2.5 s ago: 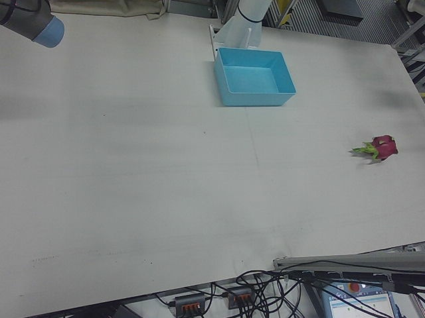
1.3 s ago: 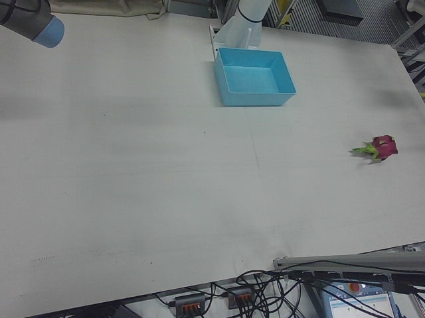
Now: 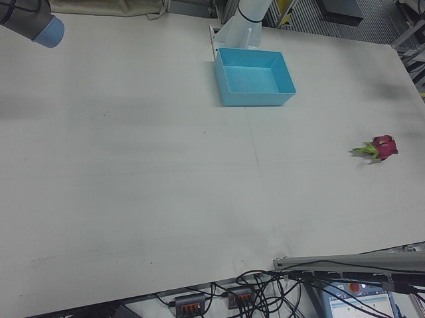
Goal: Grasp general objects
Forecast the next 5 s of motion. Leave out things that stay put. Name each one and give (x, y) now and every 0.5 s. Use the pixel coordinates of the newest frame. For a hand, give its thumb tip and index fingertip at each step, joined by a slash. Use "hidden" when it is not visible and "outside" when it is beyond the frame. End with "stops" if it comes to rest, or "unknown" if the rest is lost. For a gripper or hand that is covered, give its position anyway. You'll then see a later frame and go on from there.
robot hand: outside outside outside outside outside (408, 109)/(421, 142) (389, 117)/(413, 152) (383, 120)/(404, 156) (377, 124)/(395, 160) (373, 126)/(387, 162) (373, 126)/(382, 156)

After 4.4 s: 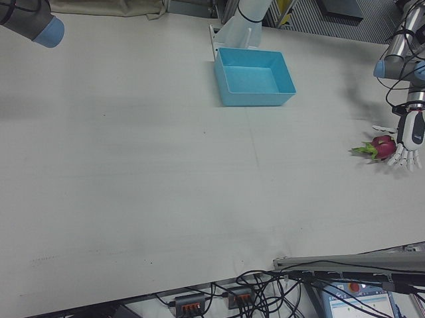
dragon fruit: (379, 148) (378, 144) (378, 140) (378, 132) (378, 124) (359, 107) (321, 81) (300, 62) (282, 57) (267, 69) (252, 80)
robot hand: (373, 127)/(388, 164) (373, 126)/(383, 158) (373, 123)/(380, 151) (373, 118)/(379, 144) (374, 112)/(378, 136) (358, 96)/(357, 120) (325, 70)/(317, 94) (305, 52)/(295, 75) (292, 41)/(279, 62) (289, 39)/(274, 59) (286, 37)/(269, 56)

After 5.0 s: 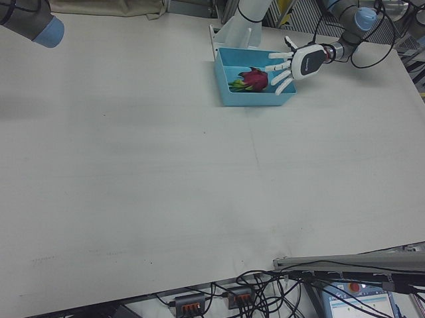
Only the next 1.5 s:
robot hand: (286, 37)/(269, 56) (333, 58)/(328, 82) (380, 78)/(386, 107) (411, 92)/(424, 124)

